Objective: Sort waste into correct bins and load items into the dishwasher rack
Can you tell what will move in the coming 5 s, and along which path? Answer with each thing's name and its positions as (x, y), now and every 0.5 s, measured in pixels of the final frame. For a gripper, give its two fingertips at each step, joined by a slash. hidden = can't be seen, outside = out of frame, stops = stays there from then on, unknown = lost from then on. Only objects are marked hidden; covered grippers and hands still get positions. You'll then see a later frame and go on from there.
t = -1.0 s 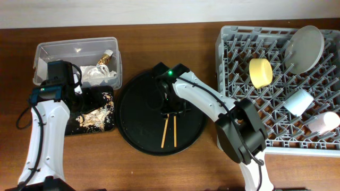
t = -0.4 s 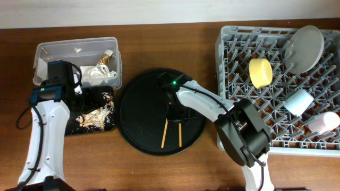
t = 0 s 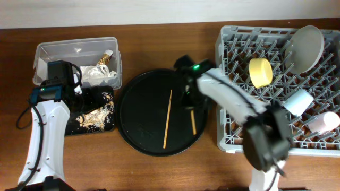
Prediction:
wooden chopstick: (191, 106) (229, 93) (227, 99) (229, 103) stops
wooden chopstick: (167, 119) (167, 119) (167, 119) (167, 119) (167, 119) (173, 120) (196, 103) (229, 94) (229, 103) stops
robot's left gripper: (79, 115)/(102, 102) (79, 115)/(102, 102) (79, 115)/(102, 102) (79, 115)/(102, 102) (79, 115)/(102, 102) (79, 115)/(102, 102) (79, 115)/(102, 102) (79, 115)/(102, 102) (81, 112)/(106, 100) (97, 123)/(125, 120) (87, 129)/(118, 128)
robot's right gripper: (193, 108)/(194, 108) (229, 98)/(231, 98) (226, 93)/(234, 93) (167, 103)/(190, 99) (166, 119)/(178, 117) (174, 119)/(176, 119) (190, 105)/(191, 105) (238, 90)/(238, 90) (230, 88)/(242, 89) (233, 101)/(245, 101) (235, 125)/(262, 122)

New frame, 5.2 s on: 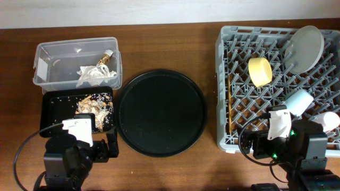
robot's left gripper: (84, 130)/(116, 129) (85, 130)/(116, 129) (85, 130)/(116, 129) (85, 130)/(116, 129) (85, 130)/(116, 129) (85, 132)/(116, 131) (90, 119)/(120, 120) (93, 121)/(122, 122) stops
robot's right gripper: (239, 129)/(267, 125) (239, 130)/(268, 126) (229, 122)/(257, 113) (232, 119)/(260, 114) stops

